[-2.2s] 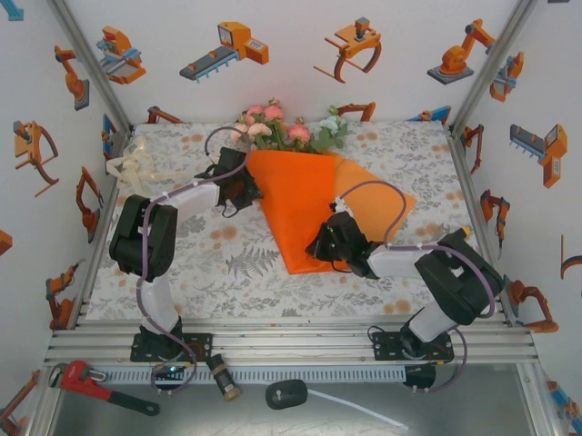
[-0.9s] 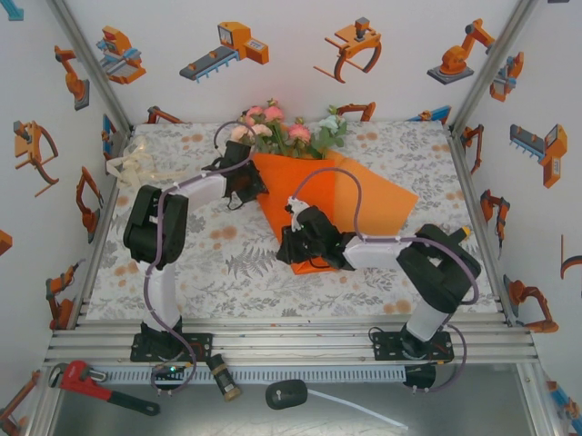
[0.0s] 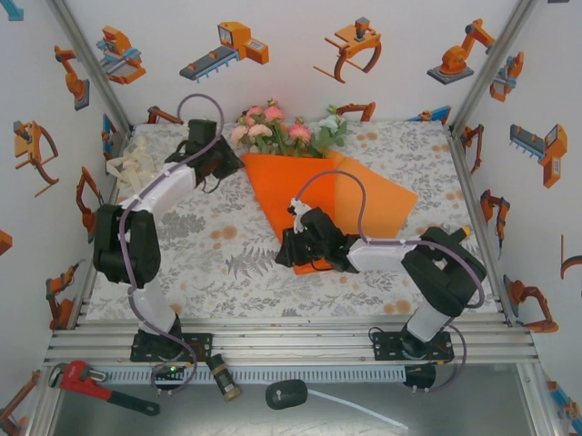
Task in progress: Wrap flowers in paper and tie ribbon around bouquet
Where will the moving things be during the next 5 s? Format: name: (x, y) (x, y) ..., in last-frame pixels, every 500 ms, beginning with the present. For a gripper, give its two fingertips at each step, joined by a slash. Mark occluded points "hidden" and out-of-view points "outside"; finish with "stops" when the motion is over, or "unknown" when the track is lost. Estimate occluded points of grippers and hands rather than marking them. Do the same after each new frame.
robot's left gripper: (230, 158)/(237, 153) (244, 173)/(249, 171) (226, 178)/(231, 175) (261, 168)/(268, 166) (312, 224)/(319, 224) (309, 228)/(316, 228) (308, 230)/(315, 230) (307, 229)/(314, 229) (306, 228)/(313, 228) stops
robot's right gripper: (277, 246)/(285, 244) (286, 232)/(294, 230) (284, 239)/(292, 237) (339, 190)/(357, 193) (377, 239)/(401, 256) (390, 227)/(406, 249) (408, 186)/(427, 205) (396, 185)/(414, 202) (375, 208)/(389, 227) (347, 225)/(358, 239) (350, 226)/(363, 238)

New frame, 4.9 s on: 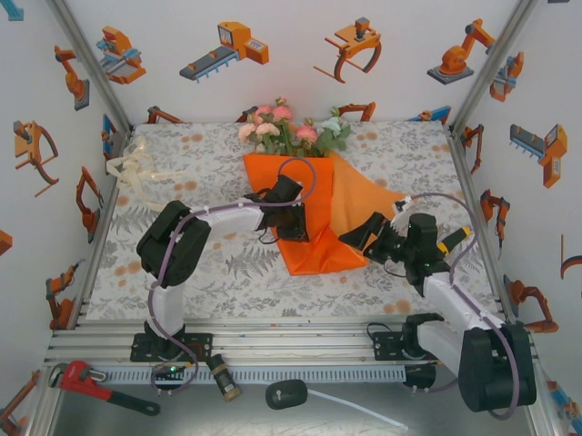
robot's right gripper: (350, 225)/(362, 237) (366, 239)/(380, 252) (383, 247)/(383, 248) (354, 225)/(368, 234) (355, 242)/(372, 254) (356, 247)/(374, 261) (349, 234)/(361, 244) (344, 249)/(358, 256) (346, 252)/(358, 257) (340, 250)/(351, 254) (336, 250)/(350, 254)

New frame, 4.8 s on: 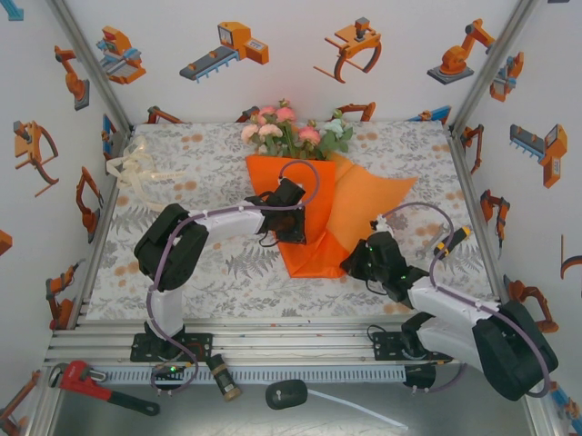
orange wrapping paper: (322, 207) (314, 206) (312, 204) (302, 205) (301, 205) (300, 204) (296, 201) stops
robot's left gripper: (300, 228)/(307, 228) (299, 228)/(307, 228) (299, 227)/(306, 227) (298, 227)/(306, 227) (294, 227)/(303, 227) (262, 219)/(274, 217) (272, 230)/(282, 229) (275, 229)/(284, 228) (269, 230)/(281, 228) (251, 200)/(263, 194) (269, 197)/(278, 192)
robot's right gripper: (348, 253)/(350, 254) (333, 252)/(340, 253) (337, 246)/(337, 246) (323, 230)/(325, 230) (307, 235)/(309, 234) (309, 232)/(310, 232) (303, 220)/(305, 220) (291, 222)/(293, 222) (289, 225)/(293, 225) (274, 229)/(287, 228) (273, 233)/(283, 232)

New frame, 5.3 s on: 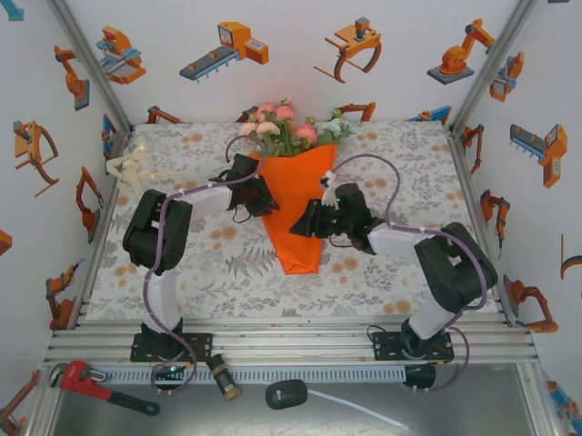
robot's left gripper: (267, 200)/(274, 196) (265, 200)/(273, 196) (292, 210)/(301, 207) (285, 244)/(292, 242) (285, 244)/(292, 242) (284, 244)/(292, 242) (283, 244)/(290, 242) (281, 244)/(288, 242) (276, 244)/(285, 241) (267, 228)/(279, 225) (249, 204)/(261, 199)
robot's right gripper: (294, 217)/(302, 218) (307, 230)/(314, 232) (306, 229)/(314, 232) (308, 228)/(315, 231) (312, 239)/(319, 243) (325, 205)/(332, 211) (332, 174)/(338, 180) (340, 154)/(345, 160) (348, 142)/(354, 149) (339, 182)/(348, 187) (309, 212)/(319, 215)

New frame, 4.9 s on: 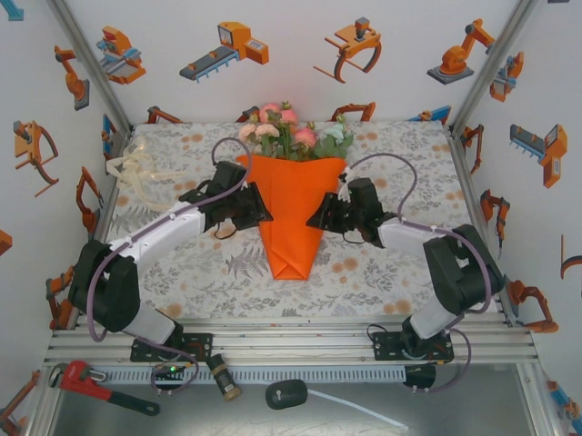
cream ribbon: (138, 171) (138, 171) (138, 171) (139, 174) (141, 176) (147, 172) (173, 173) (204, 170) (232, 164) (252, 183) (256, 193)
robot's left gripper: (254, 209)/(266, 204) (235, 197)/(247, 191) (189, 172)/(200, 163) (138, 175)/(150, 166) (127, 190)/(142, 182) (148, 184)/(148, 184) (223, 143)/(223, 143) (227, 146)/(227, 146) (178, 142)/(190, 133) (138, 187)/(149, 176) (144, 204)/(154, 192)
robot's right gripper: (313, 210)/(323, 213) (309, 196)/(320, 199) (339, 166)/(351, 170) (342, 174)/(354, 178) (338, 174)/(350, 177) (331, 172)/(343, 175) (256, 172)/(267, 158) (240, 157)/(243, 153) (284, 130)/(284, 130) (396, 115)/(396, 115) (388, 125)/(388, 125)

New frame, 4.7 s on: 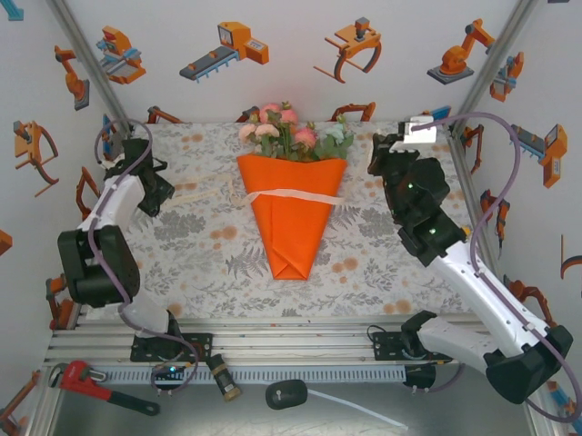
cream ribbon: (256, 193) (256, 193) (266, 193) (275, 234) (283, 282) (294, 275) stops
robot's left gripper: (145, 200)/(156, 188) (145, 201)/(156, 189) (147, 186)/(147, 186) (41, 201)/(41, 201) (114, 209)/(114, 209) (145, 209)/(145, 209) (132, 198)/(142, 176) (210, 181)/(231, 167) (247, 204)/(270, 193) (265, 205)/(278, 197) (270, 202)/(272, 201)
robot's right gripper: (385, 125)/(385, 125) (388, 126)/(388, 126) (395, 127)/(395, 127) (564, 177)/(564, 177) (502, 162)/(502, 162) (491, 183)/(491, 183) (443, 136)/(470, 154) (380, 158)/(396, 175) (332, 208)/(345, 220) (323, 208)/(331, 215) (328, 201)/(331, 203)

